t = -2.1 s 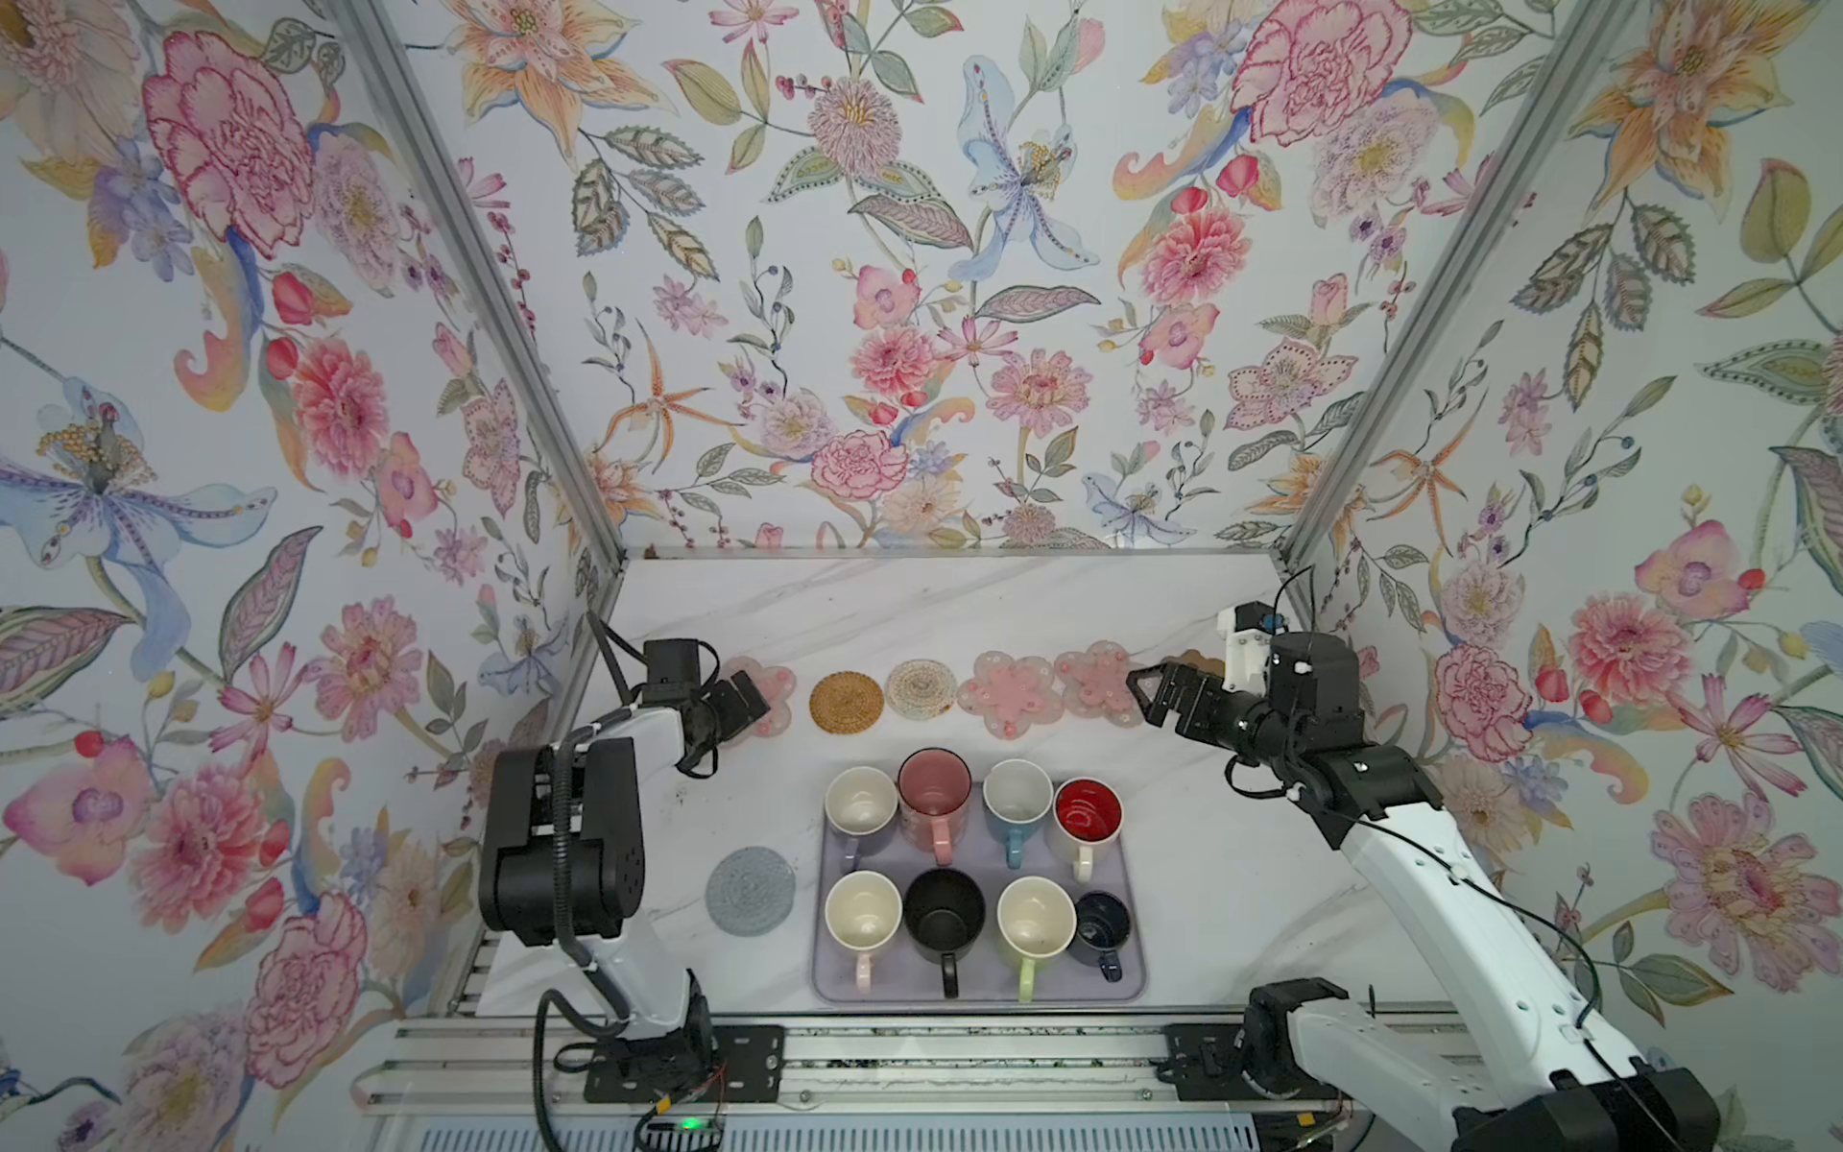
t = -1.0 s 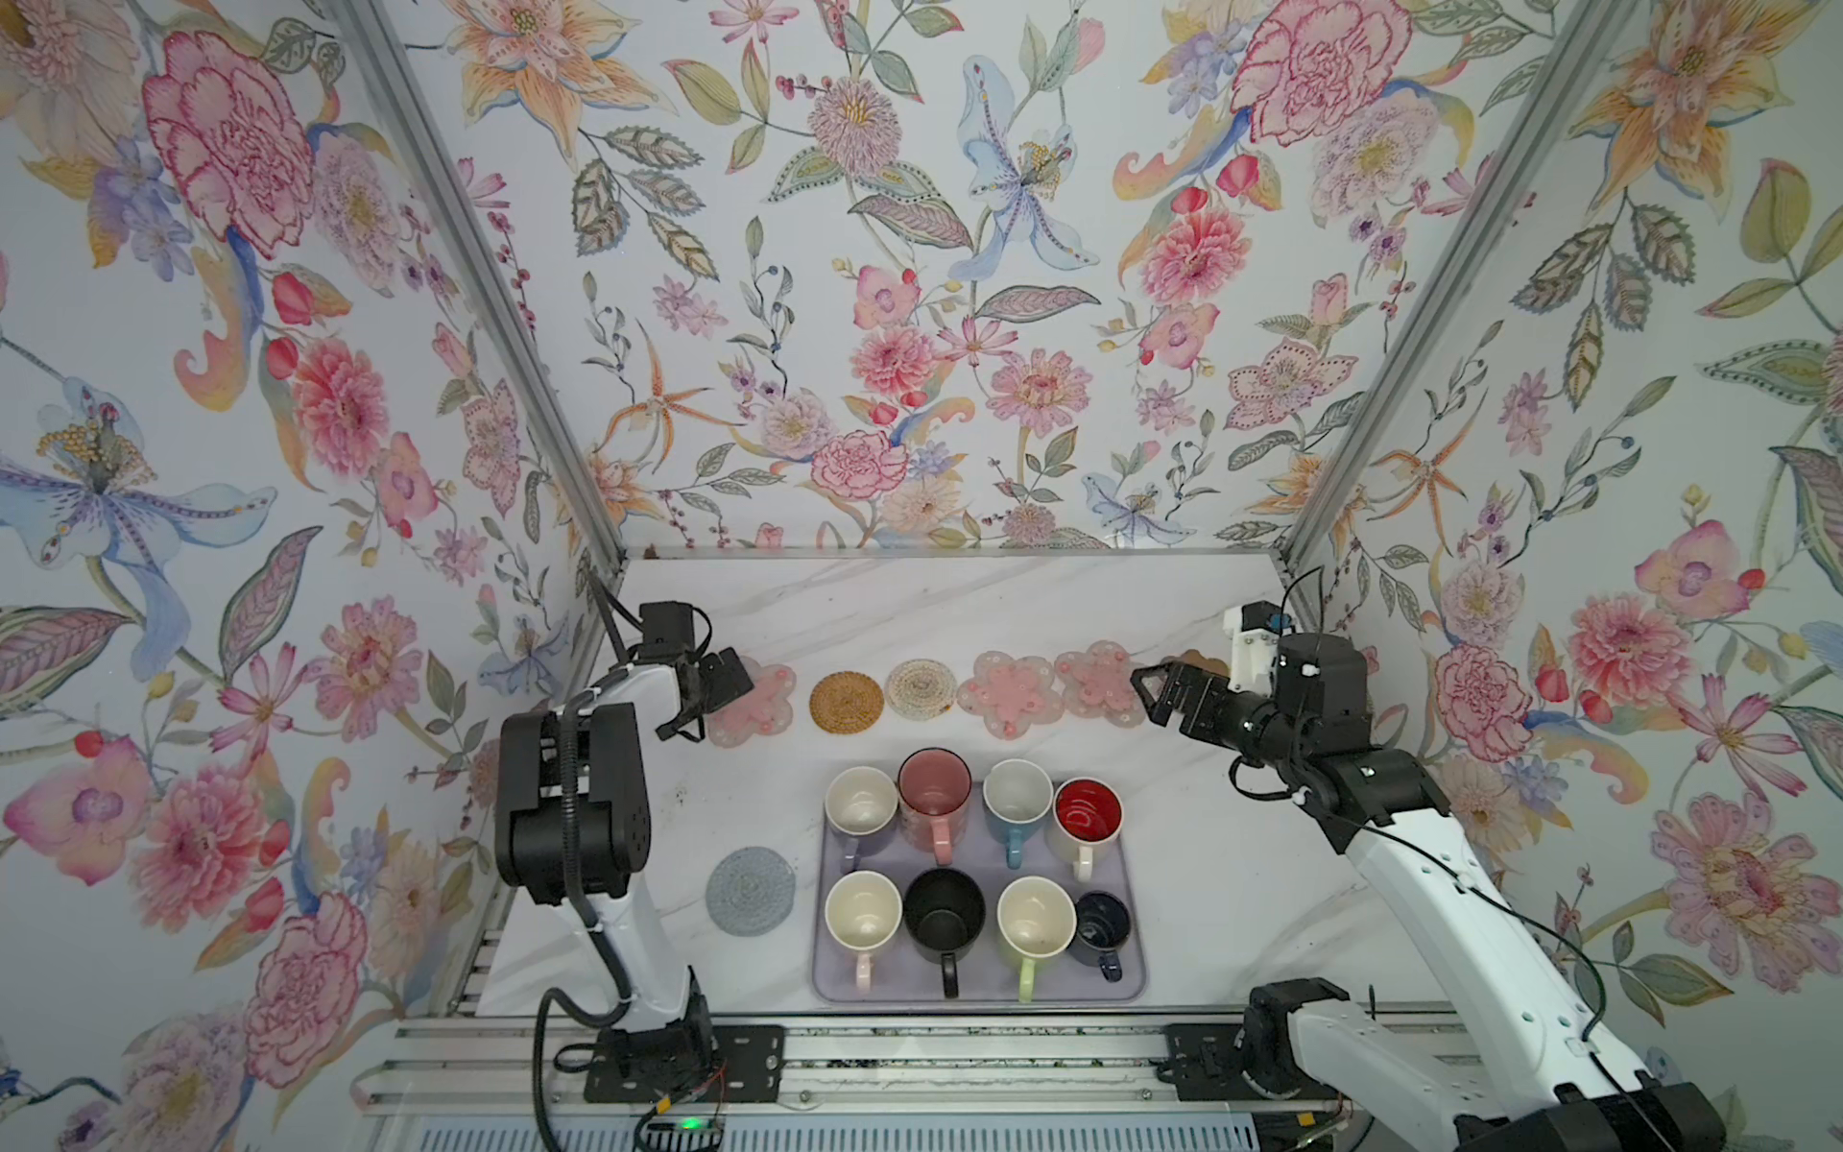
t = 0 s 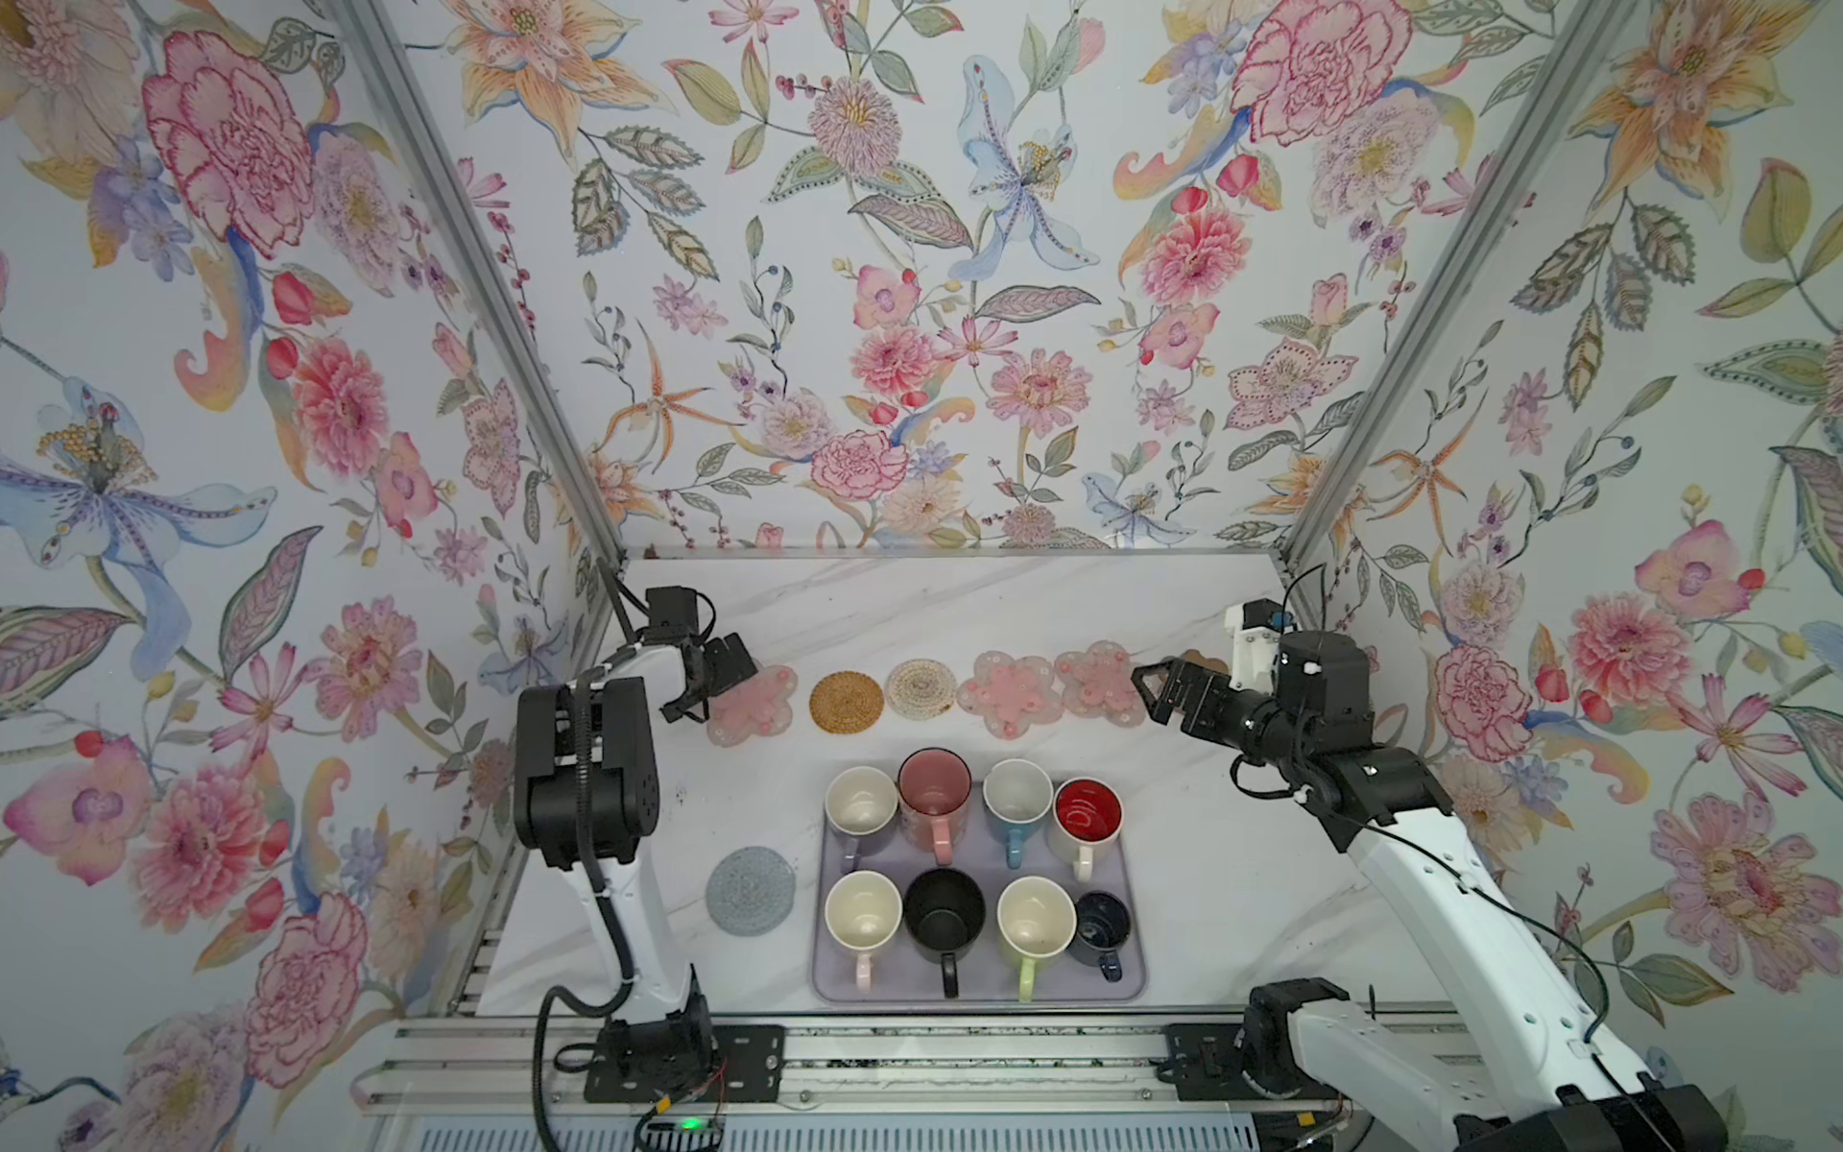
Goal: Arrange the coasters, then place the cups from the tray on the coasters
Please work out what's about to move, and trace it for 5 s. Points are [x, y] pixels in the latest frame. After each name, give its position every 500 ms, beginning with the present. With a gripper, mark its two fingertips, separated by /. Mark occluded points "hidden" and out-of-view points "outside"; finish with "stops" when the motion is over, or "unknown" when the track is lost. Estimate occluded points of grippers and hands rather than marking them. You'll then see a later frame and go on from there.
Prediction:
round grey coaster: [749, 890] [749, 890] [749, 890] [749, 890] [749, 890] [750, 886] [735, 876] [701, 847] [676, 796] [663, 747] [667, 719]
left gripper: [749, 671]/[743, 680] [751, 682]/[754, 702] [753, 693]/[765, 724] [765, 738]/[782, 779] [789, 801]/[790, 828] [805, 836]/[797, 852] [793, 822]/[787, 833] [760, 786]/[754, 798] [733, 736]/[728, 748] [717, 690]/[712, 701] [721, 662]/[716, 674]

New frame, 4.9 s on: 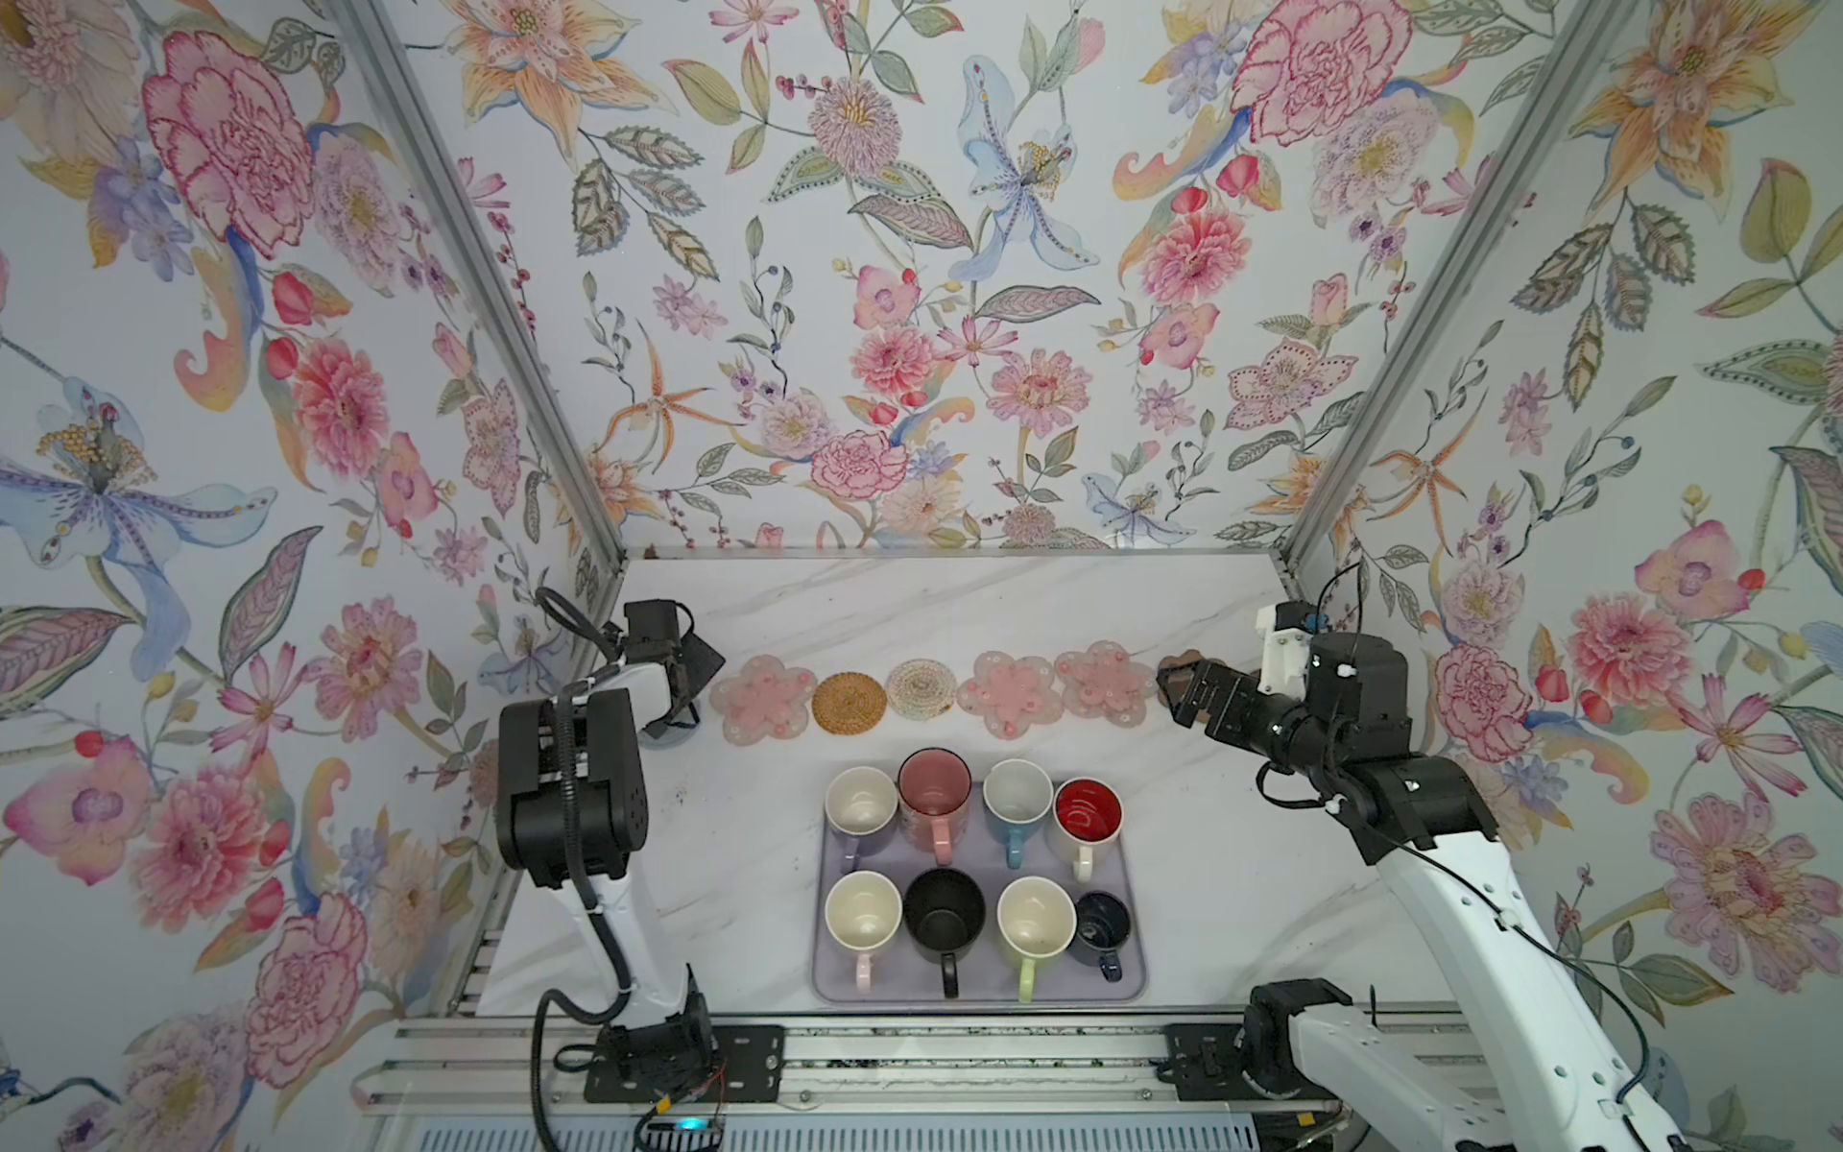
small dark blue mug: [1100, 927] [1100, 927] [1100, 927] [1100, 927] [1100, 927] [1100, 927] [1100, 927] [1100, 927] [1104, 918] [1117, 899] [1161, 828]
left gripper: [720, 662]/[714, 674] [731, 660]/[726, 671] [721, 653]/[737, 684] [743, 725]/[761, 773] [755, 740]/[763, 798] stops
right gripper: [1158, 674]/[1181, 720] [1161, 674]/[1184, 720] [1160, 686]/[1182, 731] [1153, 747]/[1177, 788] [1135, 846]/[1168, 889] [1096, 918]/[1116, 966] [1093, 943]/[1114, 975] [1100, 959]/[1117, 967] [1103, 955]/[1115, 958] [1112, 937]/[1123, 940] [1153, 861]/[1165, 866]

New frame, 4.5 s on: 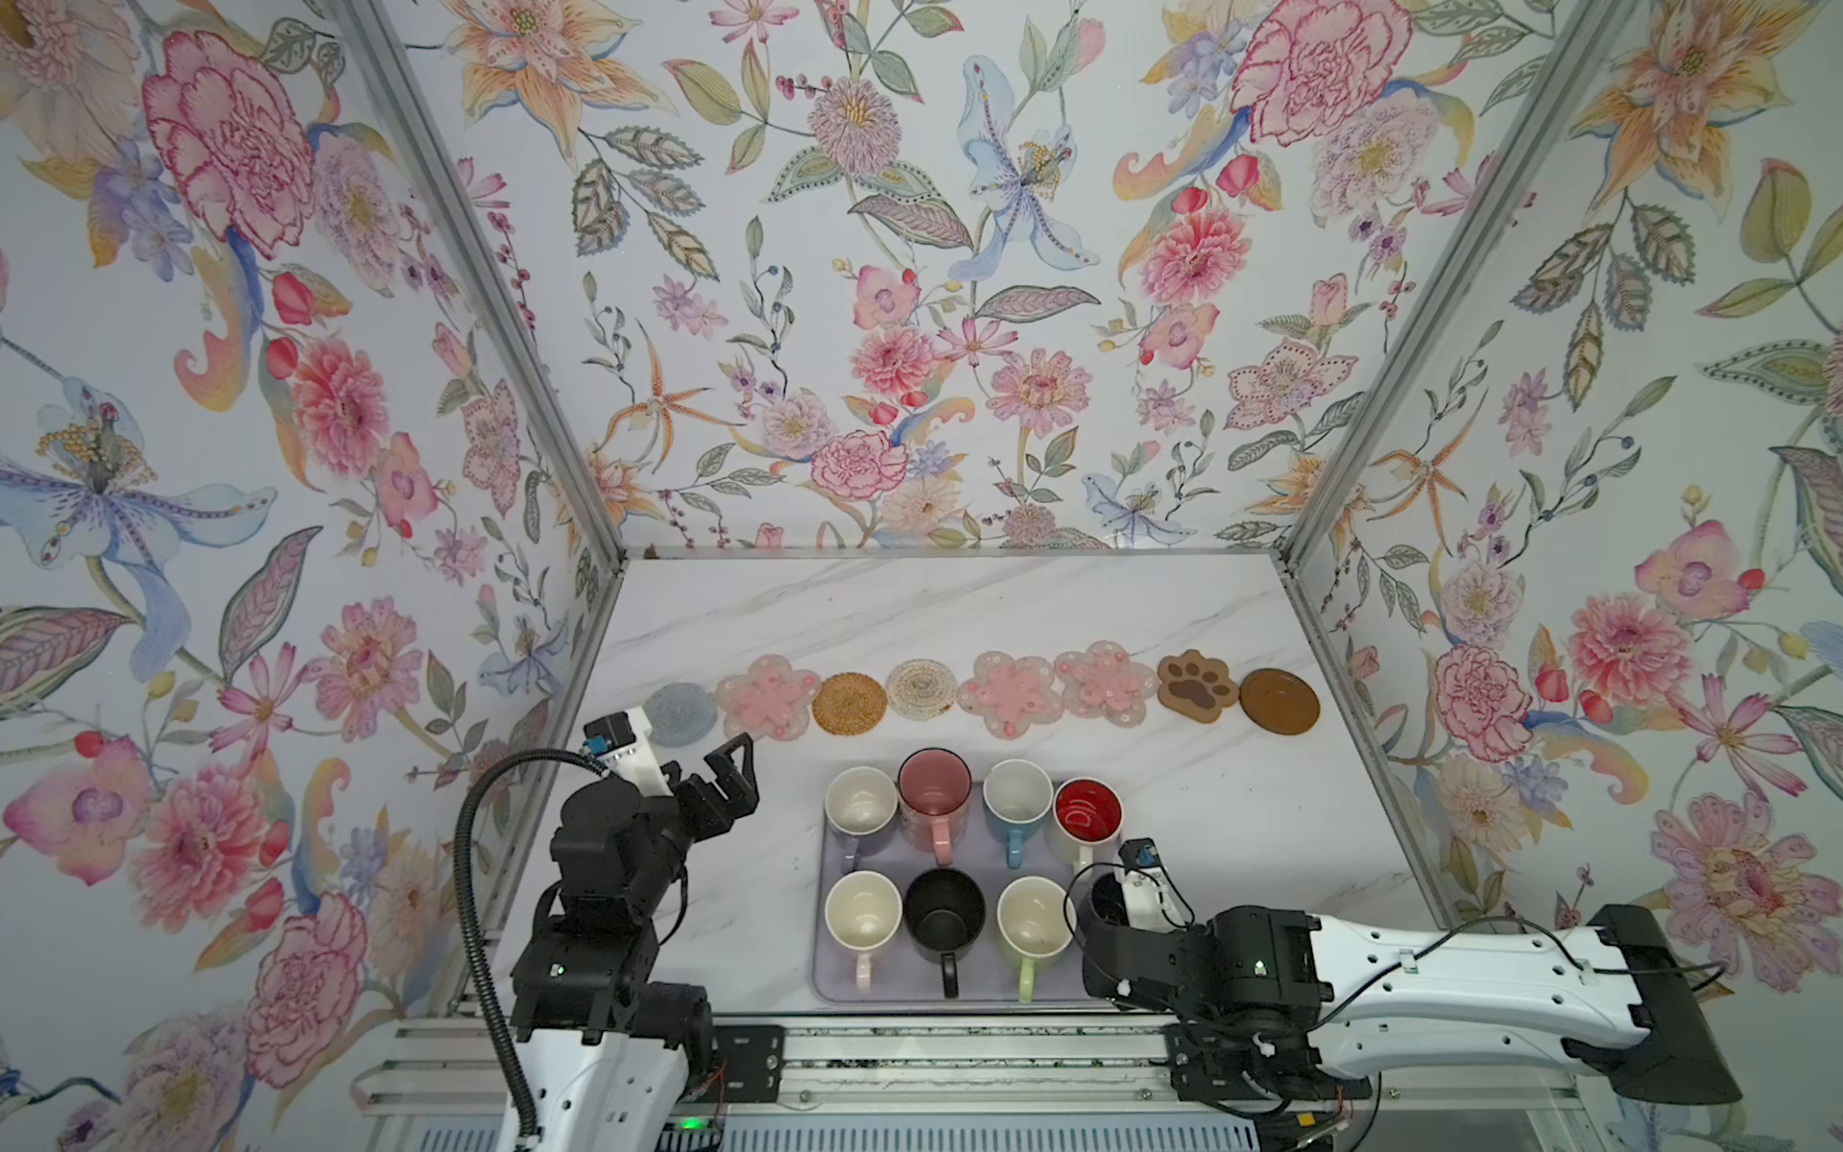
small dark blue mug: [1114, 904] [1158, 833] [1201, 762] hidden hidden [1288, 688] stops
right gripper: [1109, 942]/[1120, 945] [1150, 867]/[1162, 871] [1192, 791]/[1204, 797] [1223, 737]/[1234, 745] [1247, 719]/[1258, 728] [1266, 705]/[1277, 714] [1270, 697]/[1281, 706] [1268, 697]/[1279, 706] [1267, 697]/[1278, 706] [1267, 697]/[1278, 706] [1261, 683]/[1287, 708]

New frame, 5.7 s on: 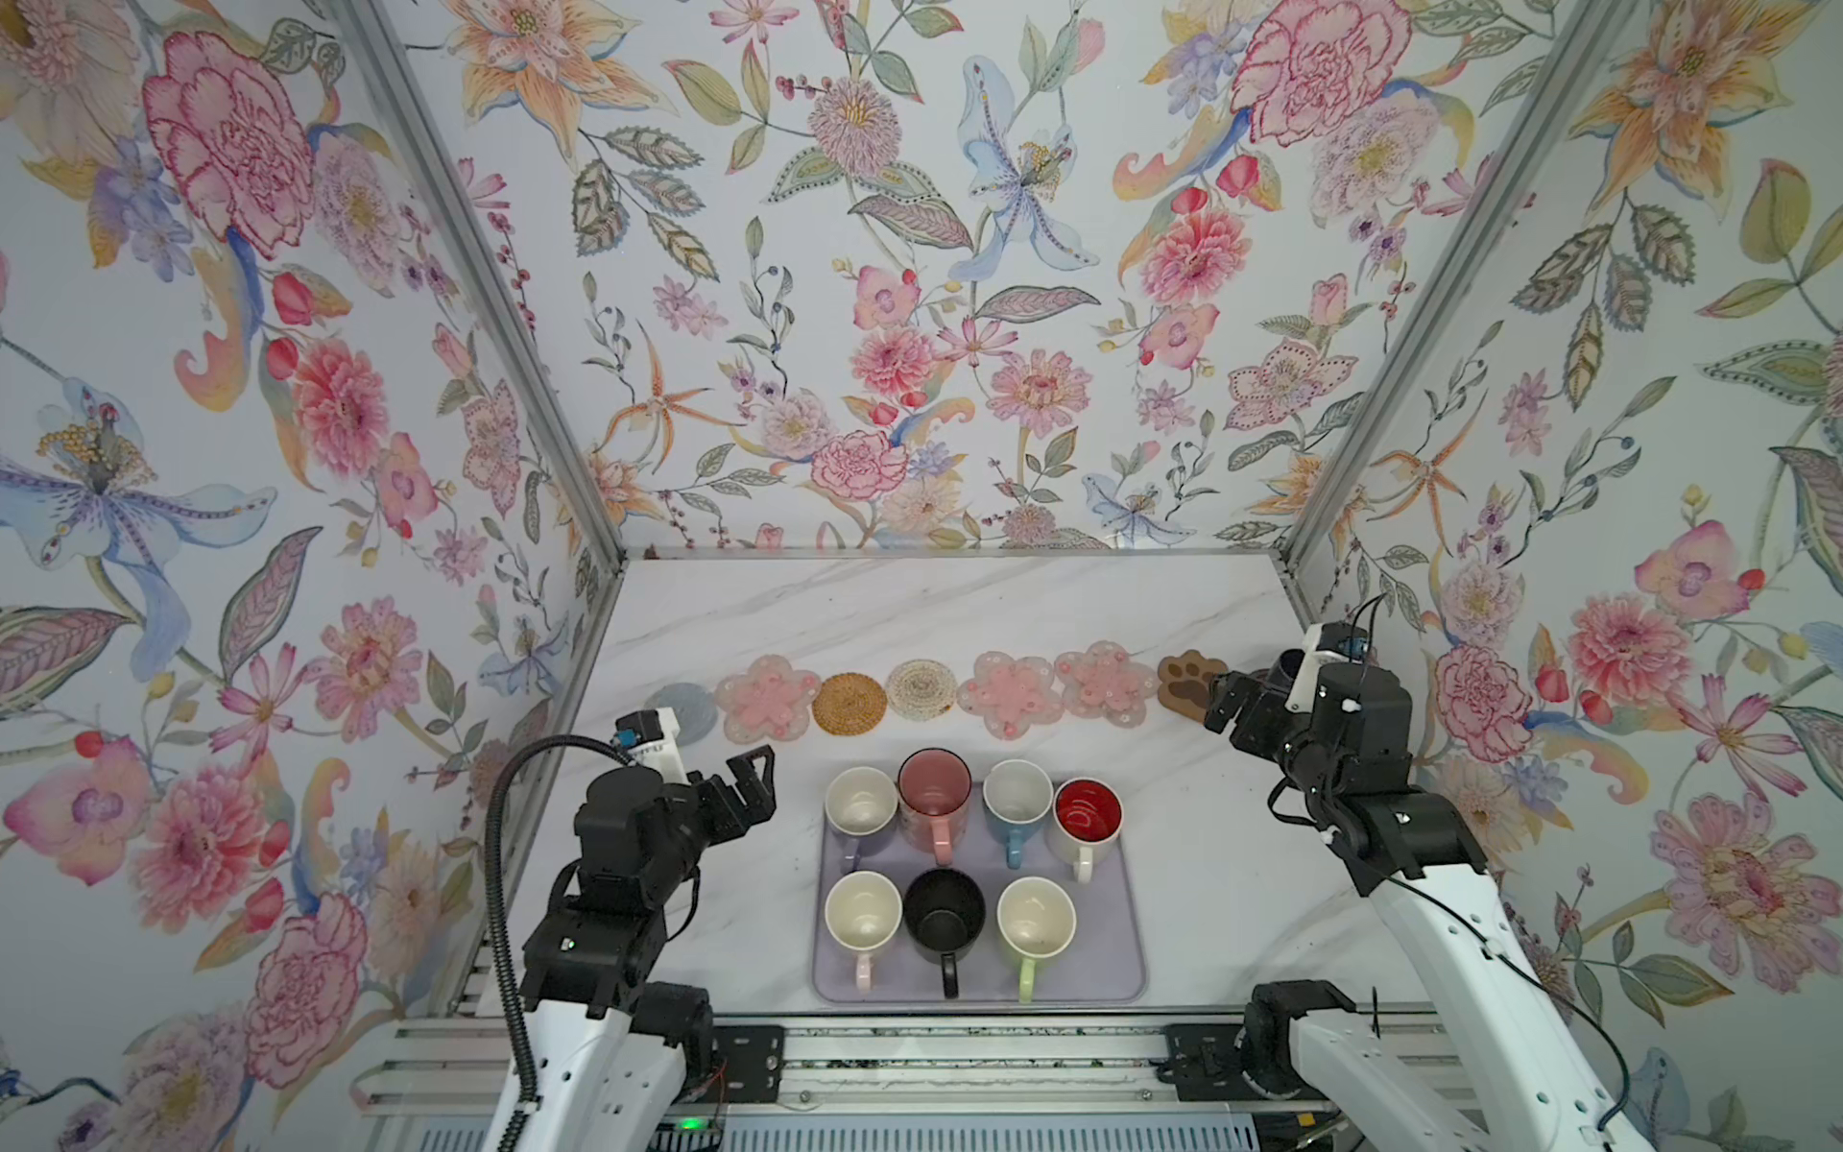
cream mug with pale pink handle: [861, 919] [861, 919] [861, 919] [861, 919] [861, 919] [861, 919] [861, 919] [857, 917] [826, 894] [755, 812] hidden
left gripper: [769, 749]/[772, 809] [821, 782]/[818, 843] [877, 855]/[868, 917] [885, 931]/[875, 983] [880, 955]/[866, 984] [876, 961]/[857, 973] [873, 963]/[855, 968] [866, 964]/[851, 964] [839, 941]/[825, 942] [786, 850]/[772, 858] [729, 787]/[714, 793]

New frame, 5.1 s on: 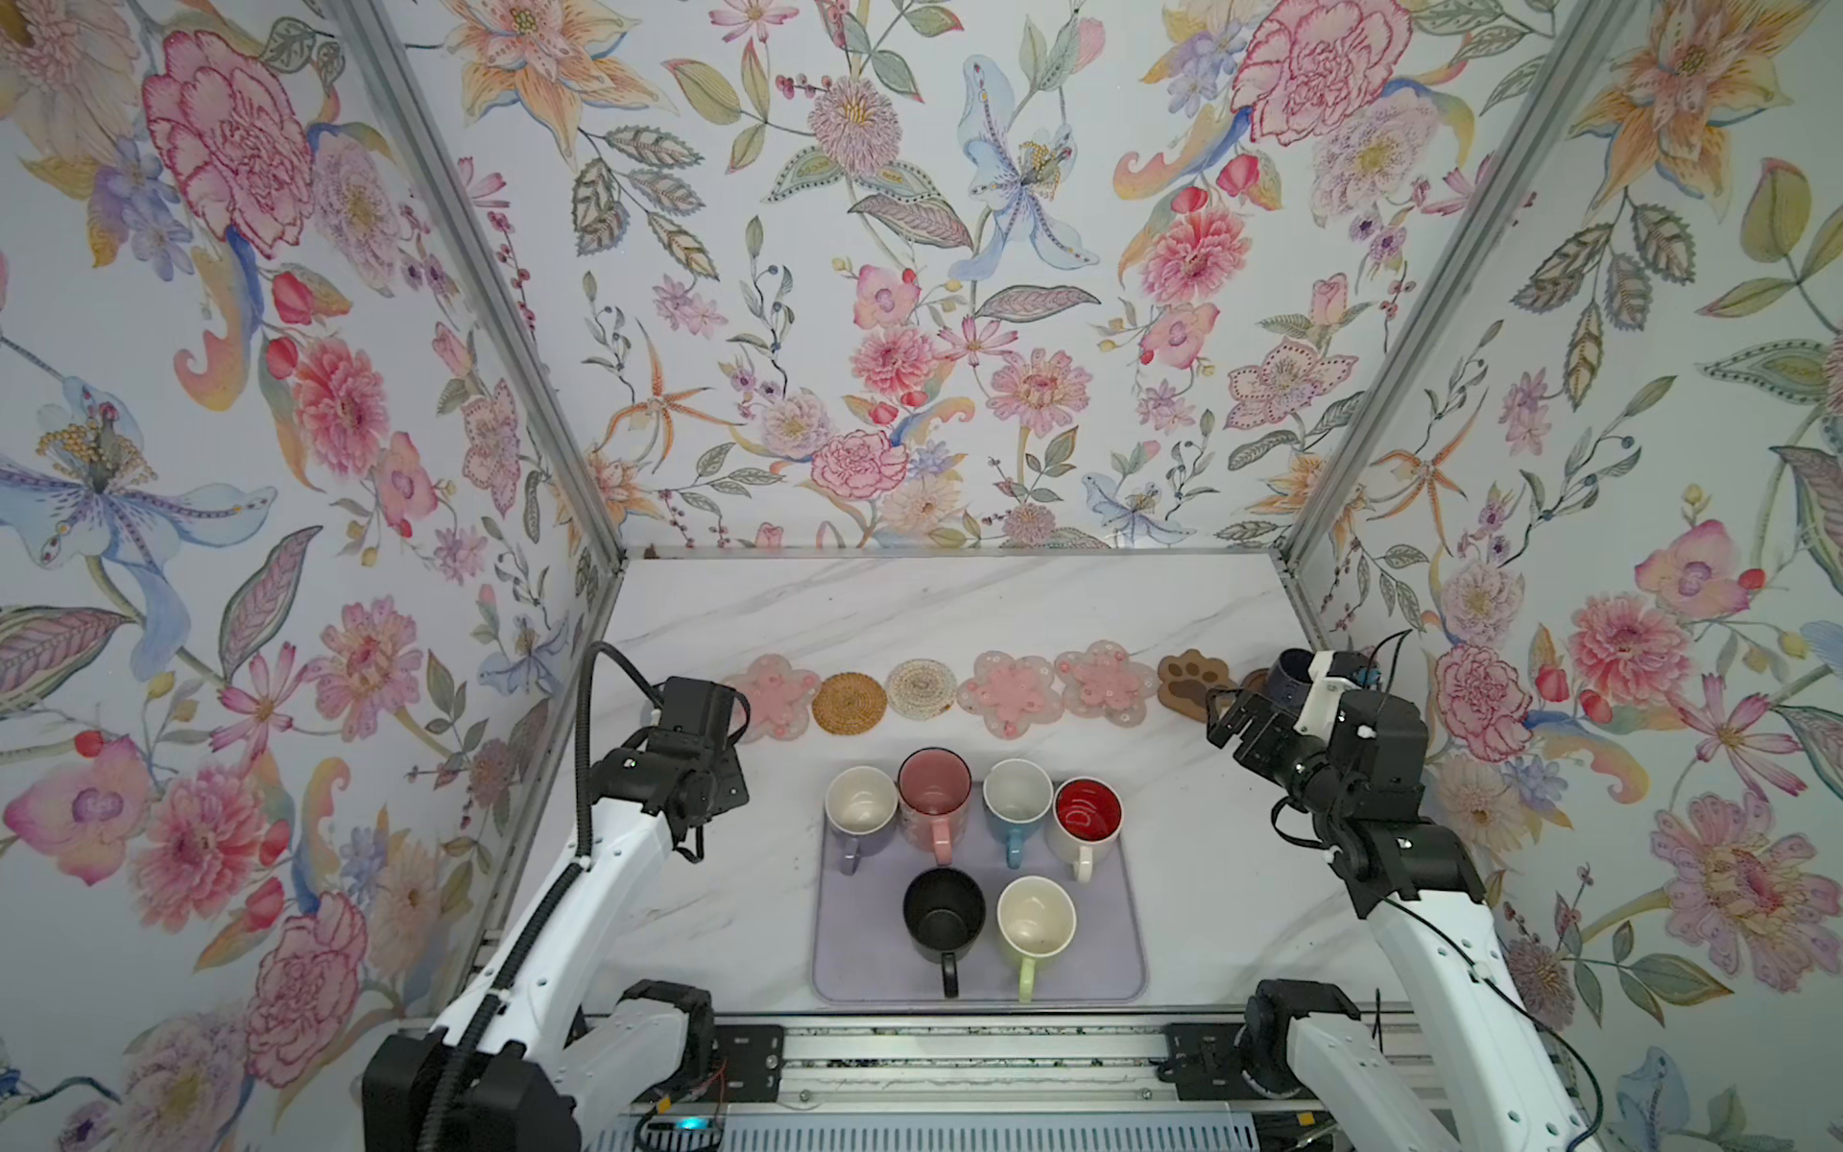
left gripper: [717, 775]/[703, 780] [689, 727]/[675, 733] [684, 707]/[670, 713] [690, 710]/[675, 716] [693, 710]/[675, 716] [701, 696]/[669, 711] [712, 691]/[690, 729] [728, 723]/[741, 777] [756, 742]/[761, 802] stops
right gripper: [1212, 691]/[1212, 740] [1212, 690]/[1212, 739] [1212, 688]/[1212, 737] [1212, 688]/[1212, 737] [1212, 688]/[1212, 737] [1212, 689]/[1212, 738] [1212, 695]/[1212, 744] [1195, 718]/[1201, 764] [1147, 779]/[1161, 821] [1102, 835]/[1116, 876] [1072, 847]/[1092, 884]

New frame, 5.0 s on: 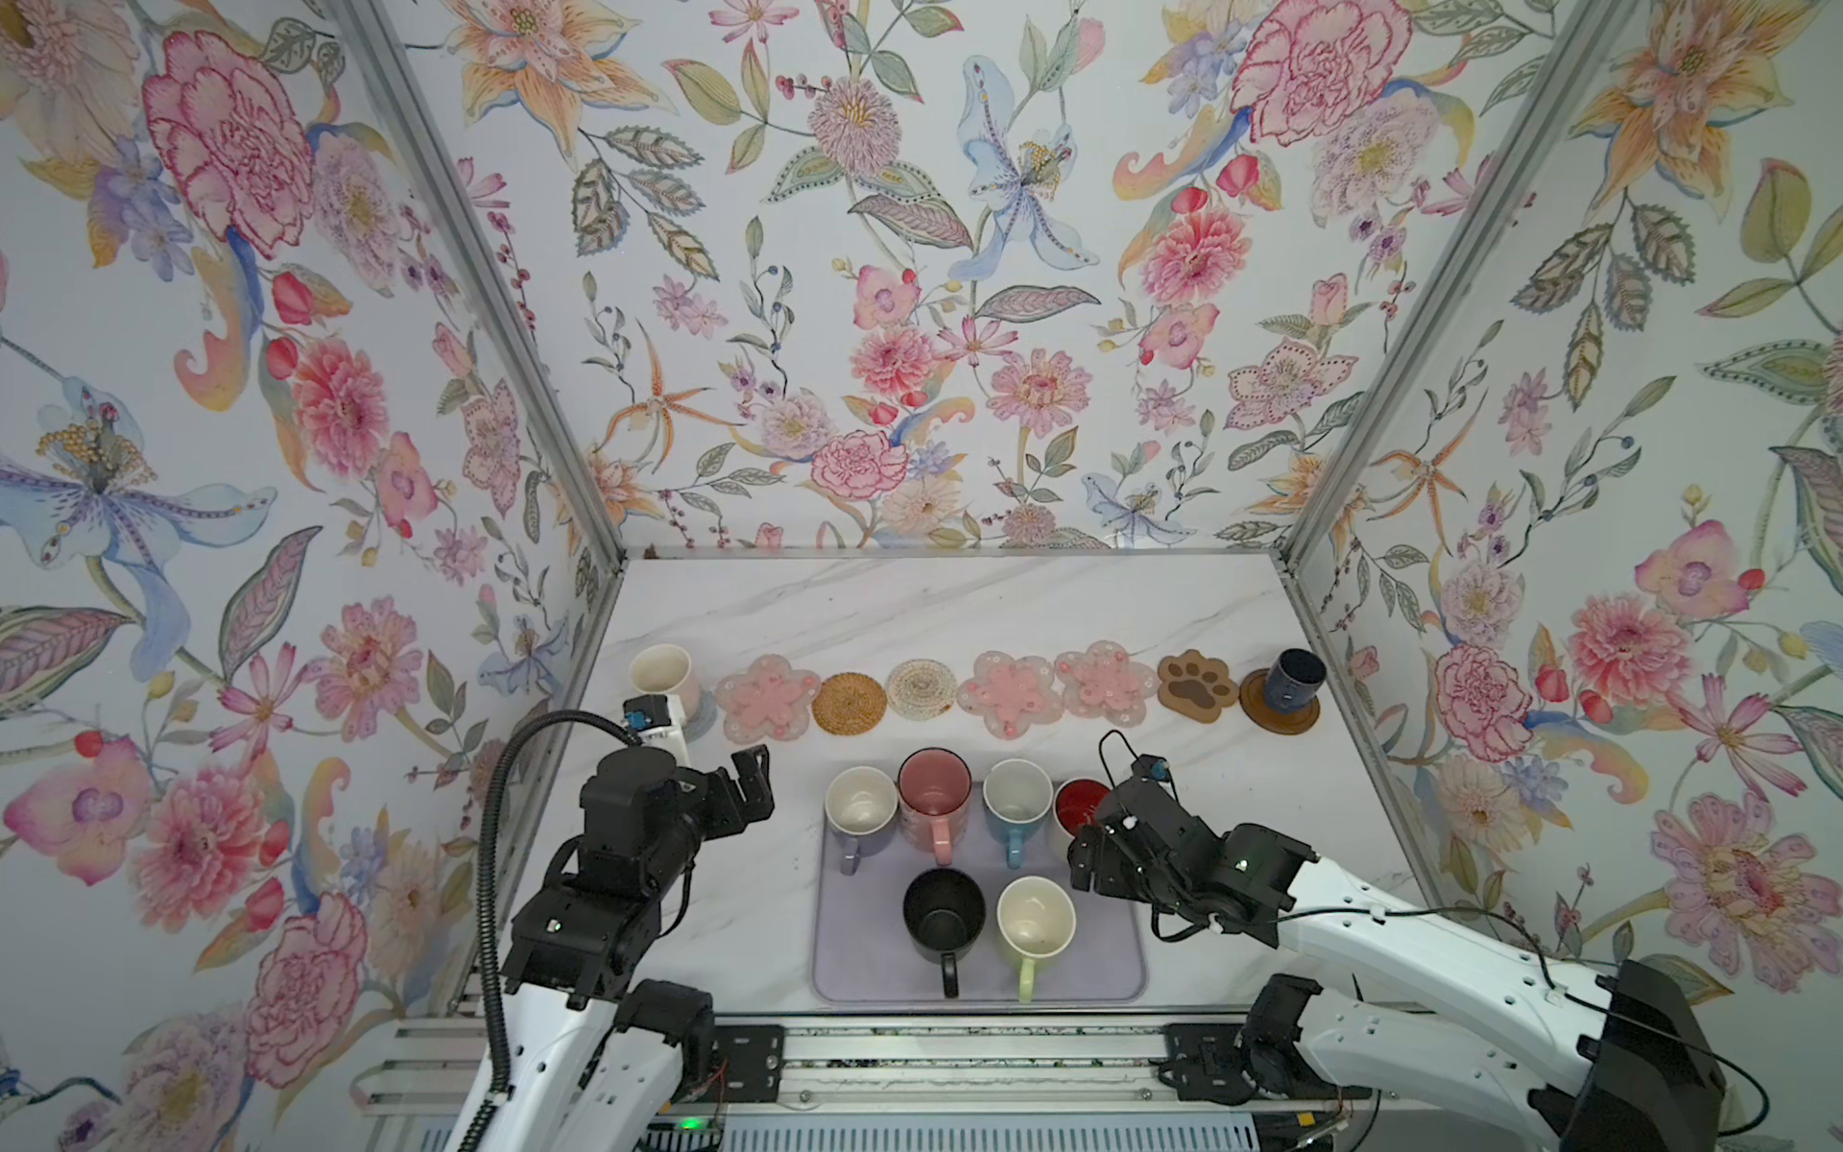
white mug with red interior: [1086, 821] [1086, 821] [1086, 821] [1089, 818] [1112, 791] [1157, 743] [1207, 690] [1213, 667] [1209, 658] stops
right gripper: [1071, 847]/[1091, 884] [1078, 856]/[1096, 884] [1080, 860]/[1094, 874] [1080, 858]/[1091, 864] [1101, 832]/[1112, 838] [1144, 786]/[1156, 792] [1187, 729]/[1198, 734] [1193, 700]/[1204, 706] [1189, 688]/[1200, 694] stops

